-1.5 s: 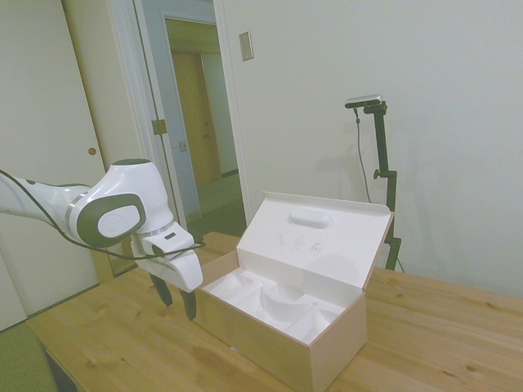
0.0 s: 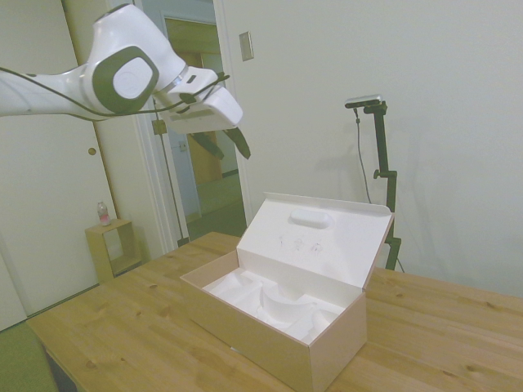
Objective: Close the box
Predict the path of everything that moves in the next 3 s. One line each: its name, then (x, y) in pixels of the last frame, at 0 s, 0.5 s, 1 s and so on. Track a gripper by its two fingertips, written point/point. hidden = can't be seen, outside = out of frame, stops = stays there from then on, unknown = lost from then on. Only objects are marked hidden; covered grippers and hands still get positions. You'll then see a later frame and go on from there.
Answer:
cardboard box with hinged lid: (291, 288) (291, 288) (291, 288) (291, 288) (291, 288) (284, 291) (279, 292)
robot gripper: (221, 158)/(248, 158) (260, 168)/(287, 170) (299, 178)/(326, 181) (320, 196)/(348, 199) (321, 207)/(349, 211) (276, 200)/(302, 208) (242, 193)/(266, 203)

